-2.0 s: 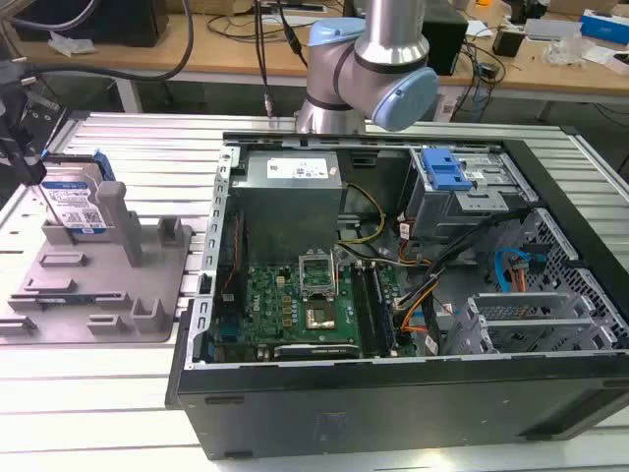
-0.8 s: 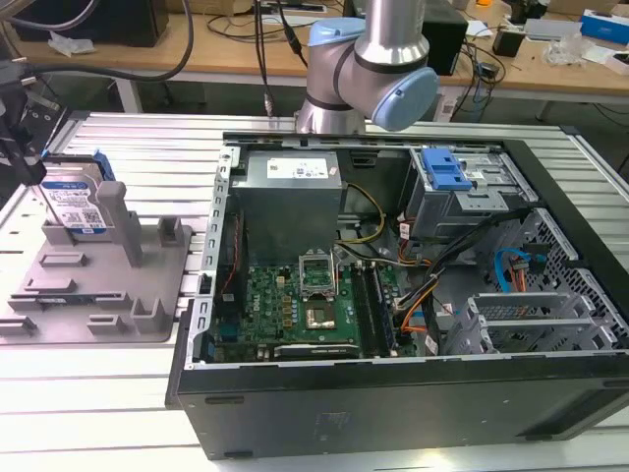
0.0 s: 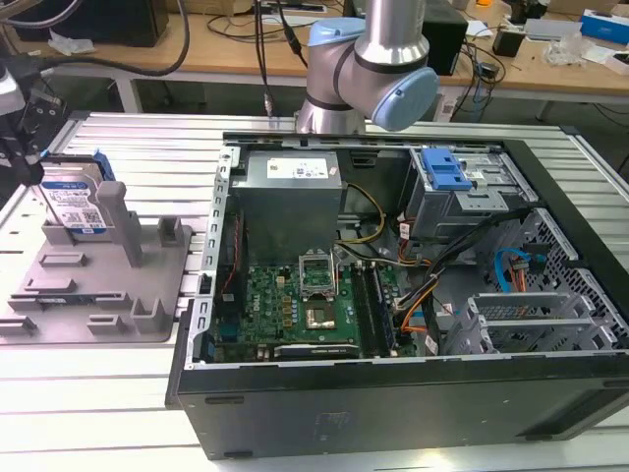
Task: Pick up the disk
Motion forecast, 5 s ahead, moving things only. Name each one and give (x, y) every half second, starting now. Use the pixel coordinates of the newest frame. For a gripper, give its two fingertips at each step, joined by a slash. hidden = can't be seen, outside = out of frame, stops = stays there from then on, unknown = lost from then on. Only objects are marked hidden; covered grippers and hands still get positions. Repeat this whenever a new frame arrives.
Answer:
robot gripper: (34, 183)/(42, 156) (39, 181)/(35, 162) (44, 179)/(28, 168) (49, 176)/(20, 174) (53, 175)/(14, 180) (54, 173)/(11, 187) (52, 172)/(10, 192) (50, 171)/(10, 196) (47, 170)/(13, 198) stops

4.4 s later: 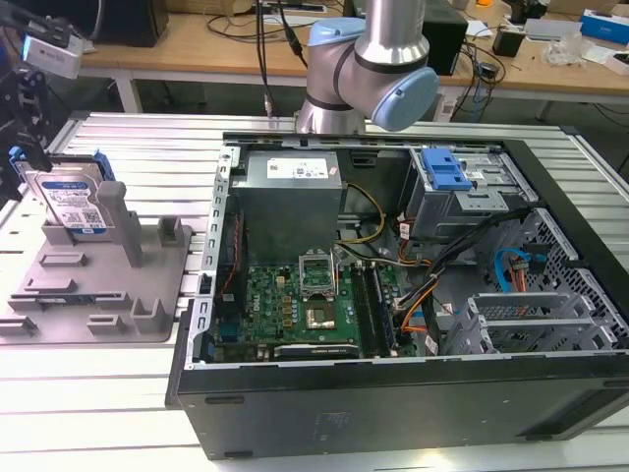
robot gripper: (45, 170)/(15, 199) (44, 170)/(17, 199) (43, 171)/(18, 200) (42, 171)/(20, 200) (38, 169)/(24, 189) (33, 167)/(27, 175) (27, 165)/(31, 161) (22, 163)/(35, 146) (19, 162)/(37, 138) stops

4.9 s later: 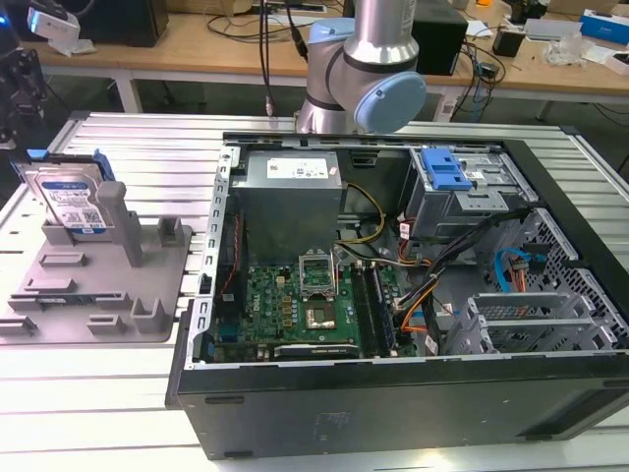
robot gripper: (19, 163)/(37, 140) (22, 166)/(39, 142) (25, 170)/(42, 145) (28, 173)/(44, 148) (29, 175)/(45, 150) (31, 177)/(47, 152) (32, 179)/(48, 153) (34, 180)/(49, 155) (35, 181)/(51, 156) stops

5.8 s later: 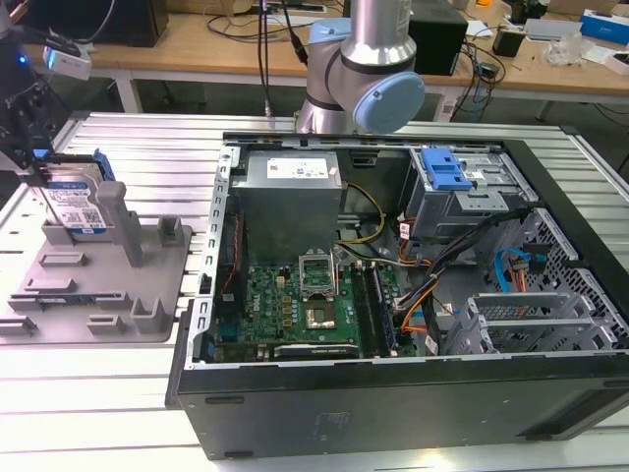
hard disk in blue caddy: (70, 196) (70, 196) (70, 196) (70, 196) (70, 196) (63, 179) (57, 163) (50, 147) (44, 130) (37, 113) (31, 96)
robot gripper: (39, 187)/(52, 164) (42, 186)/(50, 170) (42, 187)/(50, 171) (42, 187)/(50, 171) (42, 188)/(50, 172) (33, 168)/(40, 153) (23, 148)/(29, 133) (13, 127)/(19, 114) (4, 107)/(8, 94) outside outside

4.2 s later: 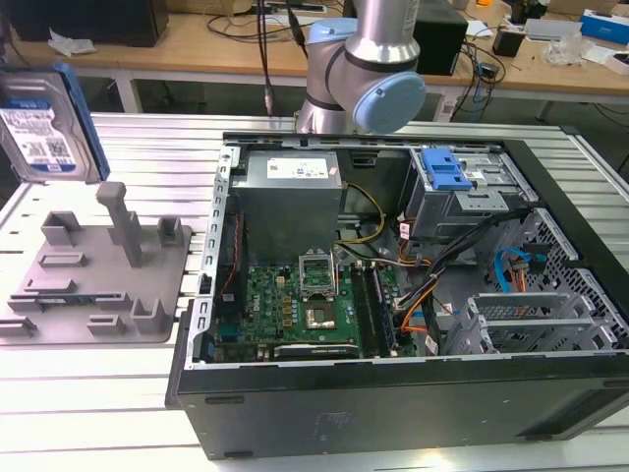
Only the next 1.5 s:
hard disk in blue caddy: (41, 124) (35, 107) (29, 89) (22, 72)

